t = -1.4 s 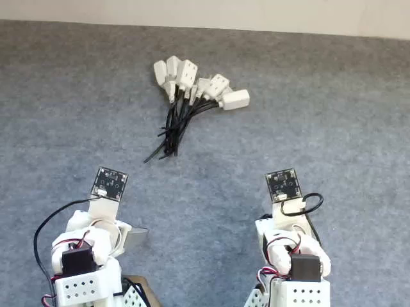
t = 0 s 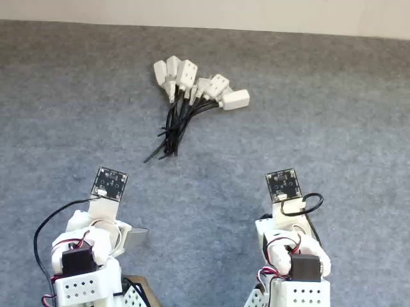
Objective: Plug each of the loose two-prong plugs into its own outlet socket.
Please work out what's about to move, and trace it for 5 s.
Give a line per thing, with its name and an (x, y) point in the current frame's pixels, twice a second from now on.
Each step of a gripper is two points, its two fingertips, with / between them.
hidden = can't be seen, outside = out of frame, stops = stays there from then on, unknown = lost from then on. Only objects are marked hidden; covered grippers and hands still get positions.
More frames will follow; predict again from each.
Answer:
left gripper: (101, 223)/(149, 230) (101, 223)/(149, 230) (101, 223)/(149, 230) (101, 223)/(149, 230) (101, 223)/(149, 230) (109, 221)/(156, 234) (106, 212)/(154, 226) (99, 201)/(150, 214) (92, 192)/(146, 205) (86, 187)/(144, 201) (86, 174)/(146, 190)
right gripper: (272, 216)/(280, 216) (272, 216)/(280, 216) (272, 216)/(280, 216) (272, 216)/(280, 216) (272, 216)/(280, 216) (273, 214)/(280, 213) (273, 208)/(281, 207) (274, 202)/(281, 201) (276, 194)/(284, 193) (284, 184)/(292, 184) (288, 177)/(297, 177)

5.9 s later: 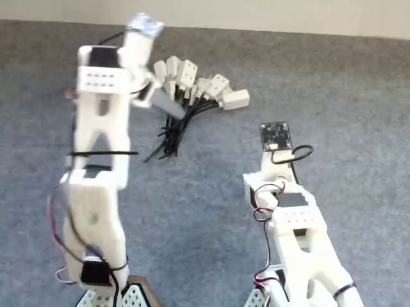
white outlet socket with black cord: (186, 75) (186, 75) (185, 74) (154, 90) (123, 105) hidden hidden hidden (110, 111) stops
white outlet socket with black cord: (161, 73) hidden hidden hidden (95, 110) hidden hidden hidden hidden hidden hidden
white outlet socket with black cord: (174, 68) (174, 68) (173, 67) (148, 80) (123, 92) hidden hidden hidden (113, 97) stops
white outlet socket with black cord: (217, 86) (217, 86) (213, 85) (179, 103) (146, 120) (132, 127) stops
white outlet socket with black cord: (235, 100) (235, 100) (230, 99) (189, 121) (148, 143) (132, 152) stops
white two-prong plug with black cord: (170, 88) hidden (170, 88) (138, 103) (105, 119) hidden hidden hidden hidden hidden hidden
white two-prong plug with black cord: (193, 93) (193, 93) (191, 91) (157, 107) (124, 123) hidden hidden hidden (110, 129) stops
white two-prong plug with black cord: (203, 86) (203, 86) (201, 84) (167, 99) (133, 115) (119, 121) (119, 121) hidden (119, 121) stops
white two-prong plug with black cord: (225, 93) (225, 93) (222, 93) (184, 113) (146, 133) (131, 141) stops
left gripper: (138, 102)/(184, 117) (159, 99)/(202, 107) (161, 109)/(191, 116) (124, 125)/(145, 131) (87, 141)/(99, 147) (79, 139)/(89, 146) (92, 126)/(103, 132) (127, 128)/(140, 136) (105, 116)/(118, 124) (95, 111)/(116, 125) (94, 112)/(120, 128)
right gripper: (265, 179)/(273, 178) (259, 182)/(267, 180) stops

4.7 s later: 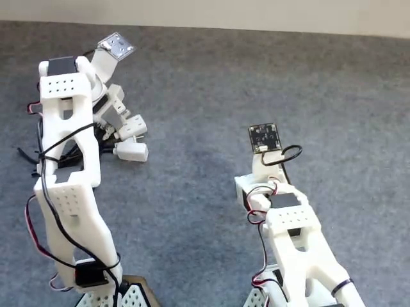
white outlet socket with black cord: (110, 111) (110, 111) (110, 111) (110, 111) (107, 111) hidden hidden hidden (186, 200) stops
left gripper: (95, 111)/(120, 128) (94, 112)/(120, 128) (82, 98)/(104, 104) (95, 105)/(123, 113) (97, 108)/(113, 120) (99, 107)/(114, 119) (170, 166)/(181, 186) (187, 197)/(194, 219) (185, 185)/(195, 212) (145, 163)/(159, 183) (66, 143)/(82, 152)
right gripper: (256, 182)/(264, 181) (256, 182)/(264, 181) (256, 182)/(264, 181) (256, 182)/(264, 181) (256, 182)/(264, 181) (256, 182)/(264, 181) (276, 179)/(284, 178) (272, 192)/(280, 191) (270, 200)/(278, 199) (269, 203)/(277, 202) (267, 205)/(275, 204)

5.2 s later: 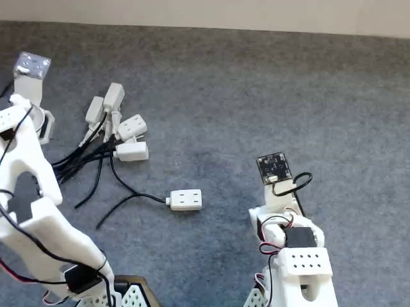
white outlet socket with black cord: (95, 110) (95, 110) hidden hidden hidden hidden (86, 107) stops
white outlet socket with black cord: (113, 97) (113, 97) (111, 96) (108, 95) (105, 93) hidden (105, 93) stops
white two-prong plug with black cord: (116, 120) (116, 120) (114, 120) (112, 120) (111, 120) hidden hidden hidden hidden (240, 198) (240, 198)
left gripper: (35, 134)/(52, 139) (48, 113)/(75, 115) (66, 112)/(90, 115) (86, 116)/(104, 120) (103, 119)/(115, 124) (115, 120)/(125, 126) (163, 127)/(173, 135) (201, 163)/(209, 173) (222, 179)/(229, 191) (161, 138)/(175, 151) (66, 167)/(88, 173)
right gripper: (266, 206)/(274, 205) (267, 204)/(275, 203) (266, 205)/(274, 204) (265, 206)/(273, 205) (264, 207)/(272, 206) (270, 206)/(278, 205) (300, 202)/(308, 202) (316, 206)/(324, 207) (327, 209)/(334, 210) (302, 191)/(314, 189) (240, 147)/(269, 133)

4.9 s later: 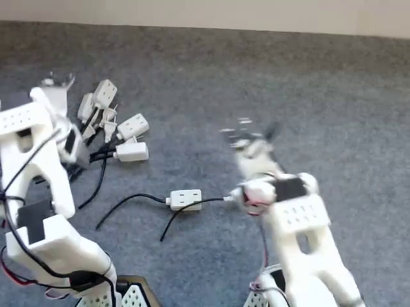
left gripper: (65, 161)/(87, 168) (69, 188)/(94, 193) stops
right gripper: (245, 136)/(277, 123) (223, 194)/(236, 171) (232, 205)/(247, 178) (237, 209)/(250, 190) (254, 176)/(276, 147) (264, 179)/(286, 157) (265, 170)/(291, 148) (297, 135)/(349, 130) (353, 144)/(409, 173) (400, 208)/(409, 262) outside

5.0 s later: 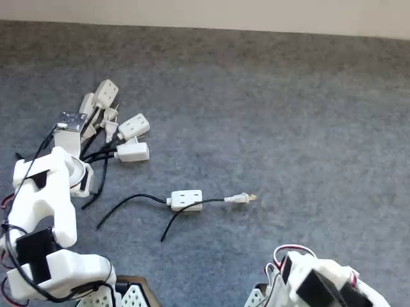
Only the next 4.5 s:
right gripper: outside outside outside outside outside outside (351, 170)/(399, 207) (313, 154)/(373, 158) (262, 190)/(301, 168) (234, 205)/(254, 176)

